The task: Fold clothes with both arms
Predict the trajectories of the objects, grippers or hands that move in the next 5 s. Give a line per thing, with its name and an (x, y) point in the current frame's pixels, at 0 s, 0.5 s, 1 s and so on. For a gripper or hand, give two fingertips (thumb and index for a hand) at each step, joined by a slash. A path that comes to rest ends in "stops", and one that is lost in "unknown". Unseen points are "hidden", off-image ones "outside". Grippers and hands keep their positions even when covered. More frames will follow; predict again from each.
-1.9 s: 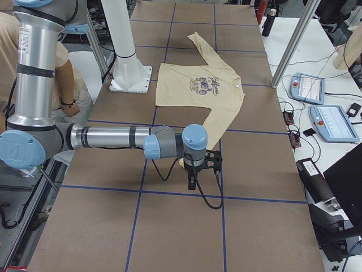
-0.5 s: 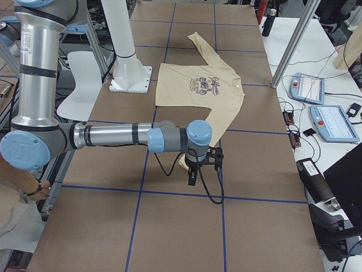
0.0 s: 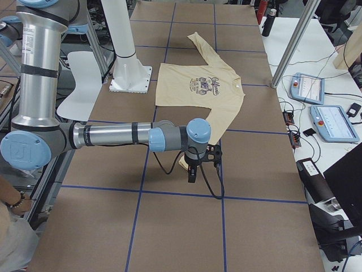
robot's right gripper: (192, 161)/(191, 179) (192, 159)/(192, 177) (194, 159)/(194, 176) (195, 160)/(194, 176) (194, 162)/(193, 178) (193, 164)/(192, 178) (193, 165)/(192, 179) (193, 167)/(192, 179) (192, 171)/(192, 174) (192, 166)/(192, 166) (195, 157)/(195, 158)

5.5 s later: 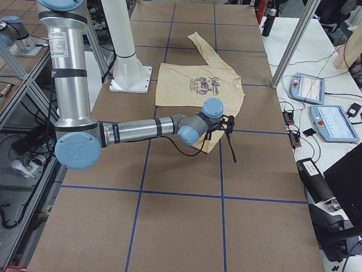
yellow long-sleeved shirt: (205, 90) (205, 88) (204, 86) (203, 84) (202, 83) stops
robot's left gripper: outside/(204, 1) outside outside outside outside outside outside/(204, 1) (208, 6)/(203, 9) (205, 16)/(201, 19) (199, 23)/(196, 26) (196, 29)/(192, 32)
robot's right gripper: (209, 132)/(209, 133) (219, 99)/(219, 99) (226, 76)/(226, 76) (225, 58)/(225, 59) (221, 53)/(221, 53) (219, 51)/(219, 51) (220, 50)/(219, 52) (224, 44)/(221, 53) (225, 54)/(221, 64) (222, 60)/(218, 71) (222, 61)/(218, 72)

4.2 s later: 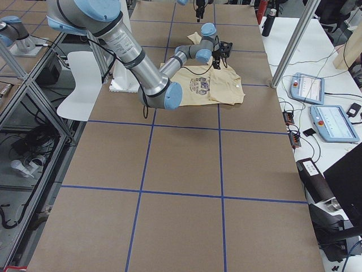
green-handled stick: hidden hidden hidden (30, 230) (45, 210) (53, 198) (58, 192) (57, 169) (54, 140) hidden hidden
hand on the left: outside outside outside outside (28, 203)/(27, 212) (33, 198)/(32, 207) (42, 188)/(40, 198) (40, 160)/(38, 168) (34, 125)/(32, 131) outside outside
hand on the right: outside outside outside outside outside outside outside outside (35, 112)/(36, 119) (43, 127)/(41, 133) (52, 145)/(47, 151)
robot's left gripper: (202, 19)/(199, 23) (197, 27)/(194, 29) (195, 30)/(192, 33) (196, 31)/(193, 33) (196, 31)/(193, 33) (196, 32)/(193, 33) (196, 32)/(194, 34) (196, 33)/(194, 34) (196, 33)/(196, 34) (199, 32)/(199, 32) (208, 39)/(208, 39)
robot's right gripper: (224, 58)/(220, 69) (222, 61)/(218, 72) (221, 61)/(217, 72) (220, 61)/(216, 72) (219, 60)/(215, 72) (219, 61)/(215, 72) (218, 61)/(214, 72) (218, 61)/(214, 72) (217, 61)/(214, 73) (215, 67)/(211, 79) (218, 90)/(215, 104)

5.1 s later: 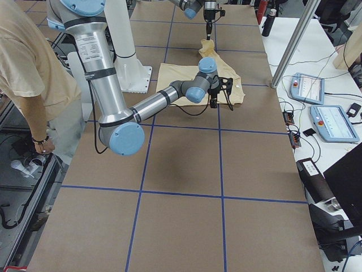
hand on the right: (53, 147)/(48, 154) outside outside outside outside outside outside (71, 107)/(73, 117) (71, 107)/(73, 116) (71, 108)/(73, 117) (71, 110)/(74, 118)
robot's left gripper: (208, 41)/(208, 41) (218, 51)/(218, 51) (228, 67)/(228, 67) (225, 81)/(225, 81) (227, 87)/(227, 87) (221, 84)/(228, 84) (211, 73)/(218, 73) (204, 53)/(207, 53) (206, 45)/(207, 46) stops
robot's right gripper: (218, 94)/(216, 107) (215, 119)/(215, 133) (210, 133)/(210, 147) (206, 139)/(206, 154) (205, 148)/(205, 163) (205, 138)/(203, 153) (196, 110)/(191, 123) (181, 95)/(174, 106) (166, 96)/(159, 105) (161, 98)/(154, 107) (160, 100)/(155, 106)

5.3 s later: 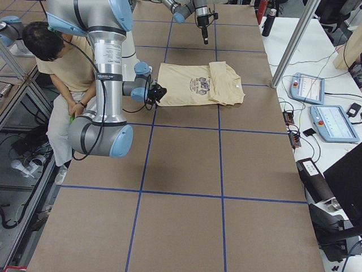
green-handled stick: (74, 135) (74, 133) (74, 132) (73, 131) (72, 131) (72, 132) (73, 132) (73, 131) (72, 128) stops
hand on the left: (75, 113)/(72, 117) (75, 110)/(72, 115) (75, 108)/(72, 113) (74, 108)/(71, 112) (73, 108)/(69, 112) (72, 108)/(68, 112) (73, 108)/(69, 113) (72, 108)/(69, 112) (70, 106)/(66, 111) (63, 89)/(61, 93) (54, 59)/(53, 58)
hand on the right: (72, 111)/(74, 119) (71, 110)/(74, 118) (71, 108)/(74, 116) (70, 107)/(73, 116) (69, 107)/(72, 116) (68, 107)/(72, 116) (69, 107)/(73, 117) (69, 106)/(73, 116) (68, 103)/(73, 113) stops

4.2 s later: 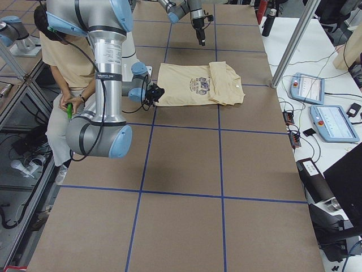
hand on the left: (68, 105)/(65, 110) (59, 75)/(57, 76) (49, 45)/(49, 42) (40, 14)/(41, 7) (42, 15)/(43, 8) (42, 15)/(44, 8) (43, 15)/(44, 7) (43, 16)/(44, 8) (53, 45)/(53, 41) (64, 78)/(62, 79) (74, 106)/(71, 111)
robot's left gripper: (201, 45)/(204, 47) (201, 45)/(204, 47) (194, 49)/(198, 50) (180, 55)/(184, 59) (173, 58)/(176, 63) (164, 61)/(167, 65) (159, 63)/(161, 67) (158, 64)/(160, 68) (158, 64)/(160, 67) (159, 66)/(159, 66) (159, 61)/(159, 61)
robot's right gripper: (158, 102)/(154, 107) (157, 104)/(157, 104) (156, 103)/(156, 103) (150, 103)/(150, 103) stops

